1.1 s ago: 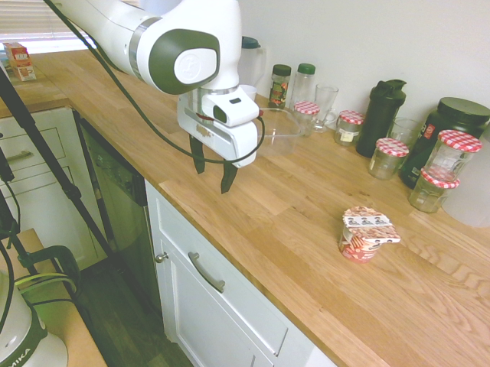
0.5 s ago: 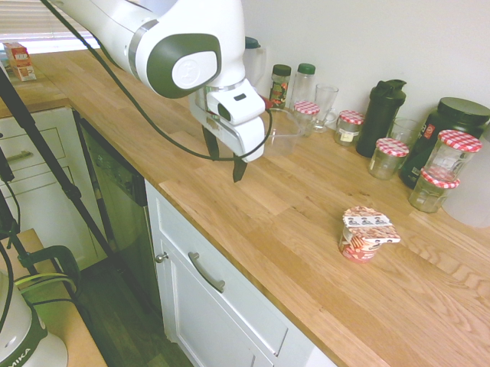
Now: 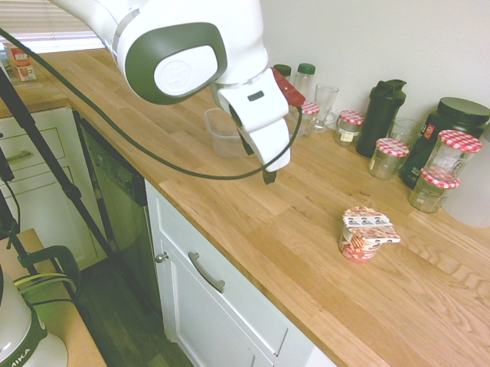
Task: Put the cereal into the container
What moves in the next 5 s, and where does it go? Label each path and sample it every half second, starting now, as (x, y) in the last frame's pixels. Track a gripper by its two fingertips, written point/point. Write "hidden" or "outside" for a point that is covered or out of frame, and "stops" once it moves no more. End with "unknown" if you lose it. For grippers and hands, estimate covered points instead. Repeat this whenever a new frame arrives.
red and white cereal cup: (365, 234) (365, 234) (365, 234) (365, 234) (367, 234) (384, 235) (401, 243) (403, 244) (403, 239) (390, 197) (376, 155)
gripper: (270, 179)/(252, 152) (308, 200)/(292, 166) (332, 227)/(319, 190) (343, 238)/(330, 203) (360, 245)/(348, 209) (379, 249)/(366, 214) (393, 255)/(379, 223) (399, 257)/(384, 227) (398, 251)/(387, 230) (409, 237)/(397, 218) (369, 170)/(354, 153)

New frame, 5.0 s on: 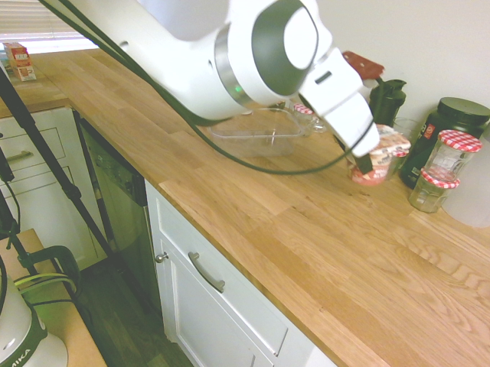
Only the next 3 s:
red and white cereal cup: (376, 155) (335, 137) (293, 119) (254, 103) (244, 122) (246, 131) (247, 137)
gripper: (369, 170)/(354, 153) (308, 110)/(295, 102) (282, 92)/(270, 90) (252, 101)/(241, 102) (248, 117)/(233, 117) (251, 128)/(236, 128) (252, 132)/(236, 132)

